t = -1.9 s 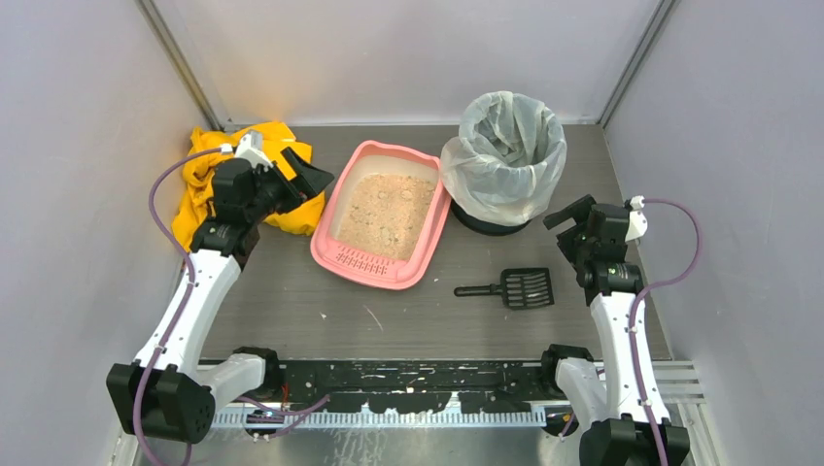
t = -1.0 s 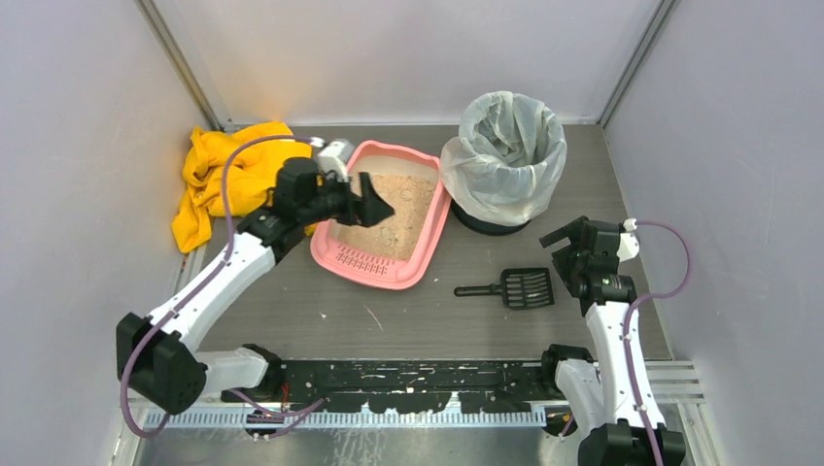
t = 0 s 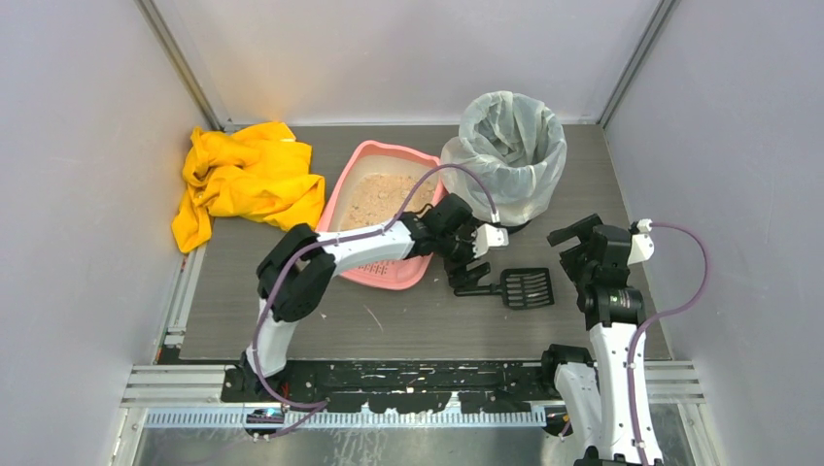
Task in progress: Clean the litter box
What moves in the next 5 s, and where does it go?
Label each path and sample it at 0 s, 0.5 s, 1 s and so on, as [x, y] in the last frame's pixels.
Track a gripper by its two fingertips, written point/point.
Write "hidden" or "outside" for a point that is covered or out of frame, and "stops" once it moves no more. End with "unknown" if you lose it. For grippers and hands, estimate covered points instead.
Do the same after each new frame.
black slotted litter scoop: [514, 288] [514, 288] [512, 287] [508, 284] [507, 275] [500, 259] [480, 240] [475, 249] [473, 249] [471, 245] [472, 231]
robot's left gripper: [474, 261]/[477, 287] [482, 276]/[483, 302] [491, 283]/[491, 288] [487, 286]/[487, 290] [482, 274]/[482, 279] [473, 256]/[474, 262] [450, 238]/[451, 244] [446, 247]/[446, 253] [445, 246]/[445, 252] [444, 241]/[445, 247] [405, 201]/[428, 234]
robot's right gripper: [555, 233]/[575, 267] [555, 232]/[575, 265] [555, 232]/[575, 265] [553, 235]/[572, 267] [550, 232]/[570, 262] [536, 230]/[555, 252] [517, 230]/[536, 249] [503, 228]/[519, 243] [492, 238]/[500, 243] [496, 239]/[497, 239] [494, 231]/[494, 231]

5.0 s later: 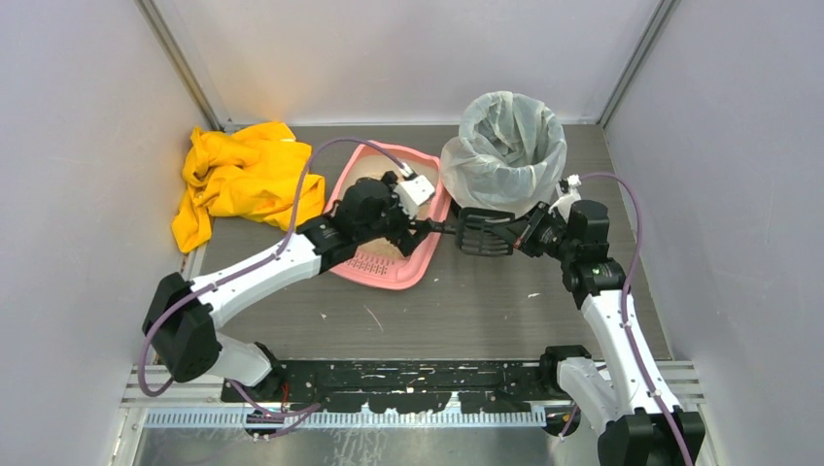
black slotted litter scoop: [472, 230] [466, 223] [465, 221] [453, 228] [450, 222] [448, 219] [448, 218] [448, 219] stops
robot's left gripper: [400, 200]/[426, 231] [368, 201]/[398, 204] [380, 217]/[398, 205] [402, 214]/[405, 206] [412, 224]/[414, 217] [414, 224]/[414, 215] [417, 220]/[415, 211] stops
robot's right gripper: [494, 230]/[494, 230] [491, 220]/[492, 220] [490, 218]/[490, 218] [477, 221]/[478, 221] [474, 215]/[474, 215] [472, 211]/[472, 211] [473, 212]/[474, 212] [473, 213]/[473, 213] [473, 214]/[473, 214] stops

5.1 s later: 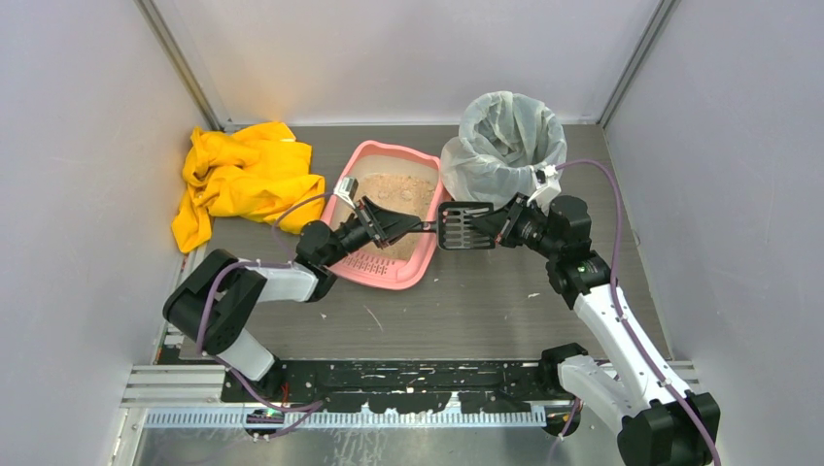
black slotted litter scoop: [449, 225] [446, 224] [435, 221] [388, 205] [365, 205] [340, 178] [338, 171] [376, 180] [383, 186] [383, 178] [380, 178]
robot's left gripper: [419, 219]/[419, 217] [420, 219]/[419, 218] [405, 213]/[404, 212] [355, 193]/[356, 192] [338, 194]/[340, 192] [307, 166]/[309, 164] [313, 163]/[315, 161] [362, 171]/[365, 170] [372, 163]/[375, 163] stops
robot's right gripper: [474, 220]/[474, 220] [473, 220]/[476, 220] [477, 214]/[498, 218] [484, 210]/[506, 217] [445, 220]/[459, 220] [397, 242]/[397, 242] [405, 227]/[406, 227] [456, 206]/[456, 206] [465, 212]/[465, 212] stops

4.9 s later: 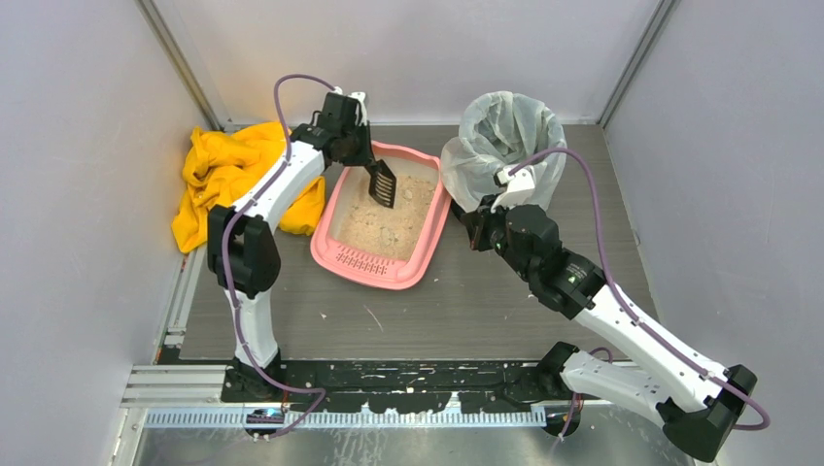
black slotted litter scoop: [379, 178] [387, 179] [393, 184] [392, 194] [390, 200] [380, 194] [369, 201] [361, 194] [365, 196] [375, 205] [374, 172]
small beige litter clump: [407, 194] [407, 194] [409, 195] [410, 200] [410, 204] [401, 200] [391, 205] [383, 197] [387, 201] [397, 212] [395, 178]
robot's left gripper: [369, 162]/[372, 162] [380, 164]/[383, 163] [386, 171]/[389, 170] [382, 177]/[385, 176] [373, 184]/[375, 182] [359, 175]/[362, 173] [344, 198]/[345, 196] [325, 181]/[326, 179] [334, 187]/[335, 185] [347, 197]/[348, 195] [341, 159]/[342, 157]
robot's right gripper: [464, 215]/[464, 215] [467, 217]/[467, 217] [464, 218]/[464, 218] [461, 220]/[461, 220] [458, 221]/[458, 221] [457, 222]/[457, 222] [452, 224]/[452, 224] [451, 224]/[452, 224] [449, 225]/[449, 225] [449, 226]/[449, 226] [471, 218]/[471, 218]

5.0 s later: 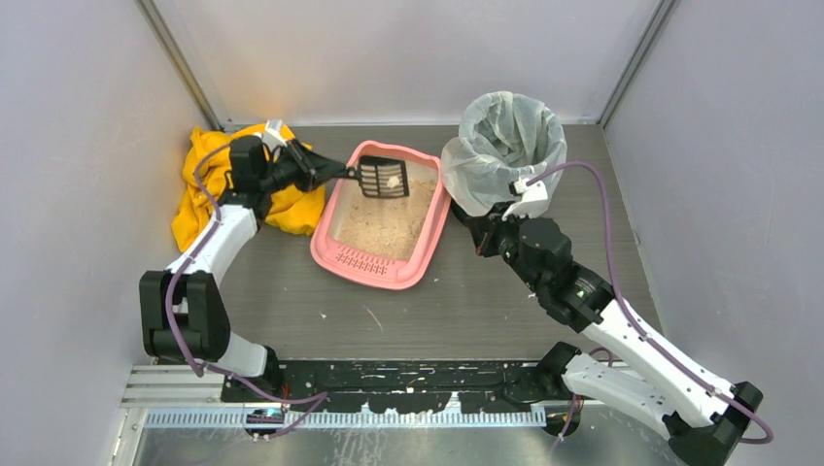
black slotted litter scoop: [371, 176] [406, 129] [440, 99] [482, 112] [504, 132] [507, 129] [489, 113] [400, 99] [363, 168] [362, 188] [366, 194]
small beige litter clump: [393, 182] [427, 138] [461, 110] [499, 128] hidden hidden hidden hidden hidden hidden hidden
robot's left gripper: [342, 167]/[343, 165] [361, 120]/[362, 117] [410, 84]/[411, 82] [459, 103]/[461, 103] [485, 118]/[487, 120] [488, 115]/[489, 118] [471, 103]/[472, 106] [365, 79]/[368, 81] [342, 168]/[345, 168] [348, 175]/[351, 175] [366, 173]/[370, 174]
robot's right gripper: [468, 218]/[469, 218] [503, 217]/[503, 217] [516, 222]/[516, 222] [520, 224]/[521, 224] [514, 225]/[514, 225] [509, 226]/[509, 226] [505, 228]/[506, 228] [491, 230]/[491, 230] [472, 230]/[472, 230] [463, 231]/[463, 231] [462, 230]/[462, 230]

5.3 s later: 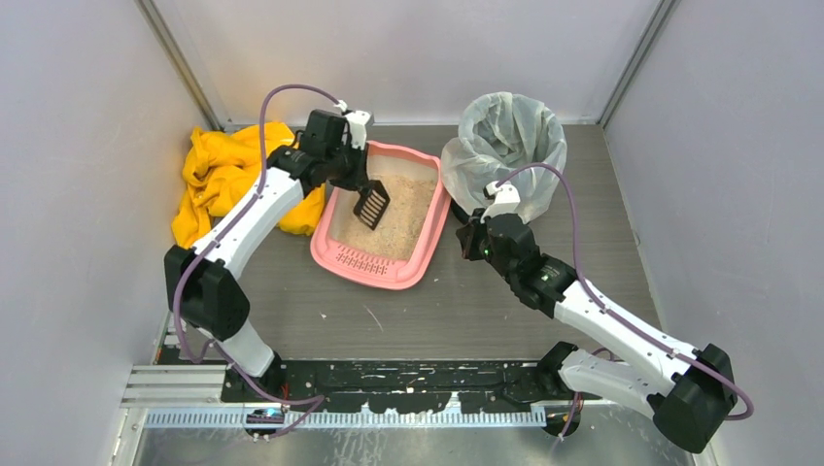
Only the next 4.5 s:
black slotted litter scoop: [368, 198] [380, 215] [394, 219] [394, 223] [386, 214] [375, 201] [367, 191] [364, 188] [371, 189] [376, 197]
heap of beige litter: [402, 234] [402, 234] [406, 233] [408, 234] [402, 222] [395, 207] [389, 193] [387, 187] [393, 188] [395, 197]
robot's left gripper: [363, 181]/[367, 182] [377, 197]/[381, 197] [387, 202]/[390, 202] [379, 206]/[382, 205] [366, 189]/[368, 188] [343, 181]/[345, 180] [341, 178]/[342, 175] [334, 182]/[334, 180] [338, 182]/[337, 180] [338, 191]/[337, 189]

